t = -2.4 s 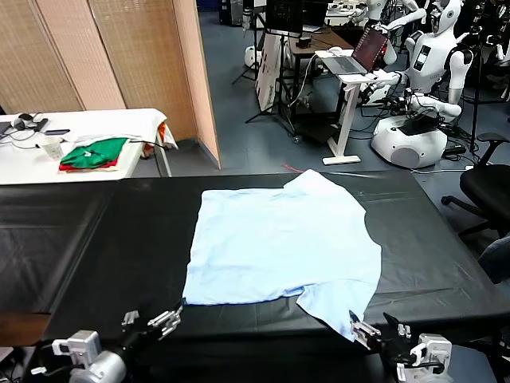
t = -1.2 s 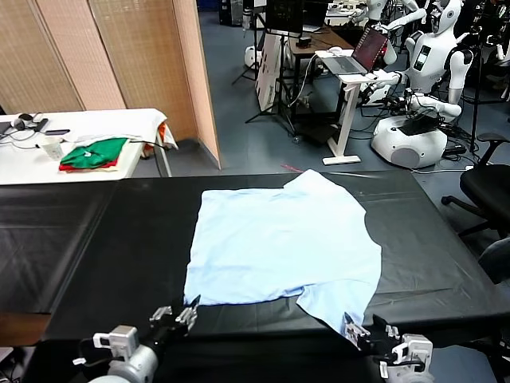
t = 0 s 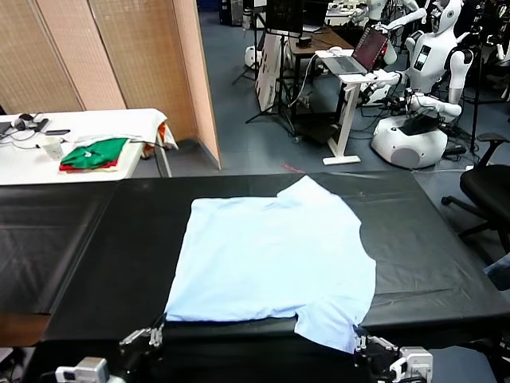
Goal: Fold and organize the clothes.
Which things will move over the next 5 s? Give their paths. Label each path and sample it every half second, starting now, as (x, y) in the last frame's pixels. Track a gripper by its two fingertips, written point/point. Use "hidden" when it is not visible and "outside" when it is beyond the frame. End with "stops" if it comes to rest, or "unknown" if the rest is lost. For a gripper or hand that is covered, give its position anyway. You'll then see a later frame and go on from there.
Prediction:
light blue T-shirt: (276, 260) (271, 255) (270, 243) (269, 237) (269, 237) (269, 237) (268, 238) (268, 242) (264, 255) (257, 264) (256, 266)
robot's left gripper: (164, 312)/(167, 312) (163, 292)/(166, 292) (171, 250)/(174, 250) (176, 240)/(179, 240) (168, 247)/(183, 249) (167, 277)/(197, 279) (176, 284)/(197, 285) (176, 284)/(179, 285) (162, 301)/(165, 301) (147, 316)/(160, 319) (129, 289)/(165, 291)
robot's right gripper: (352, 319)/(349, 319) (360, 270)/(357, 270) (356, 245)/(353, 245) (343, 247)/(340, 247) (368, 260)/(337, 265) (372, 277)/(341, 281) (362, 275)/(339, 279) (359, 283)/(356, 284) (361, 292)/(358, 293) (370, 287)/(339, 298) (373, 251)/(340, 258)

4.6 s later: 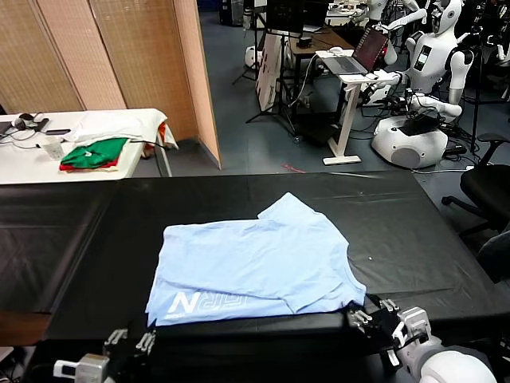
light blue T-shirt: (256, 266) (256, 266) (256, 266) (256, 266) (256, 266) (256, 266) (256, 266) (254, 266) (256, 276) (255, 281) (253, 284)
robot's left gripper: (138, 315)/(162, 318) (135, 282)/(170, 282) (152, 243)/(181, 243) (156, 229)/(182, 228) (161, 228)/(186, 228) (172, 232)/(177, 232) (173, 227)/(175, 227) (163, 226)/(165, 226) (167, 248)/(170, 249) (166, 266)/(169, 267) (160, 276)/(163, 276)
robot's right gripper: (371, 282)/(338, 293) (368, 242)/(337, 249) (344, 209)/(317, 216) (326, 195)/(301, 201) (320, 199)/(296, 205) (306, 203)/(301, 205) (308, 194)/(306, 195) (324, 202)/(322, 202) (332, 229)/(330, 231) (329, 257)/(327, 258) (329, 261)/(327, 262)

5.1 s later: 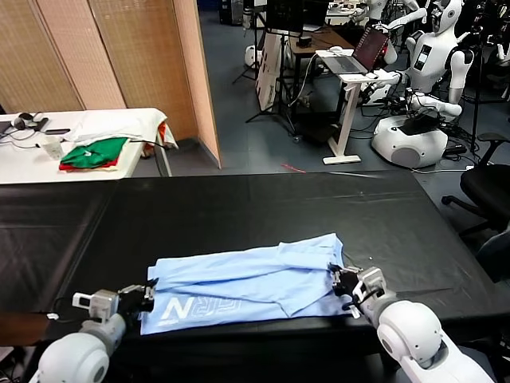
light blue T-shirt: (253, 285) (252, 285) (252, 286) (252, 286) (252, 285) (252, 281) (250, 277) (249, 274) (249, 274) (240, 273) (219, 273)
robot's left gripper: (160, 277)/(163, 278) (157, 279)/(165, 281) (139, 261)/(171, 262) (149, 256)/(178, 255) (155, 265)/(176, 264) (163, 250)/(166, 250) (142, 239)/(167, 241) (134, 256)/(164, 252) (142, 268)/(172, 264) (163, 270)/(168, 269) (142, 263)/(145, 263)
robot's right gripper: (329, 262)/(327, 263) (338, 266)/(322, 273) (363, 241)/(333, 247) (349, 236)/(321, 238) (337, 237)/(321, 238) (332, 233)/(326, 233) (360, 227)/(331, 229) (372, 237)/(340, 240) (368, 237)/(336, 239) stops

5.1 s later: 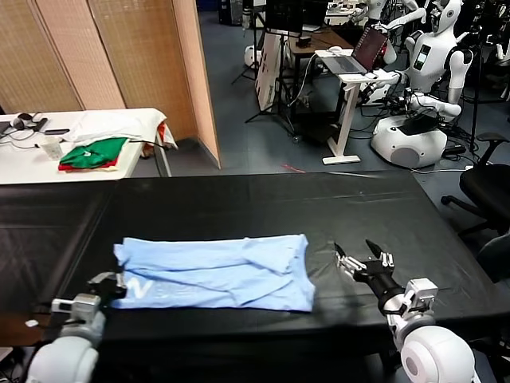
light blue T-shirt: (215, 273) (199, 271) (226, 271) (235, 271) (237, 272) (237, 272) (237, 272) (237, 272) (237, 272) (237, 272) (175, 262)
robot's left gripper: (129, 260)/(133, 261) (121, 248)/(125, 249) (214, 252)/(217, 252) (257, 247)/(260, 247) (270, 253)/(273, 253) (263, 248)/(282, 244) (201, 230)/(232, 230) (173, 243)/(203, 242) (184, 261)/(209, 254) (194, 266)/(203, 262) (174, 253)/(177, 253)
robot's right gripper: (367, 237)/(334, 239) (372, 239)/(339, 239) (383, 251)/(349, 250) (379, 256)/(345, 254) (377, 258)/(344, 257) (355, 259)/(323, 261) (305, 265)/(274, 276) (313, 270)/(281, 280) (341, 256)/(306, 261) (343, 254)/(309, 259) (353, 251)/(319, 255)

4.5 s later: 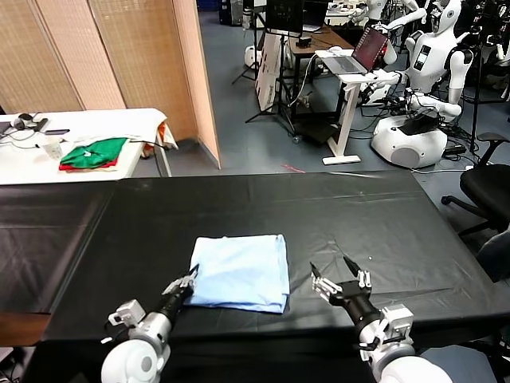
light blue T-shirt: (237, 272) (175, 262) (112, 252) (113, 259) (169, 275) (169, 275) (169, 275) (222, 271) (228, 271) (234, 270) (237, 270)
robot's left gripper: (194, 266)/(203, 262) (174, 253)/(177, 253) (91, 224)/(96, 225) (128, 235)/(133, 236) (206, 253)/(225, 257) (170, 233)/(205, 241) (153, 231)/(190, 237) (153, 234)/(189, 240) (161, 242)/(195, 245) (151, 265)/(186, 267) (148, 283)/(184, 285)
robot's right gripper: (343, 254)/(309, 259) (353, 251)/(319, 255) (348, 254)/(315, 258) (346, 261)/(313, 265) (315, 272)/(287, 272) (249, 269)/(222, 272) (221, 273)/(205, 275) (255, 264)/(252, 264) (312, 259)/(285, 264) (351, 259)/(318, 265) (383, 270)/(343, 273)

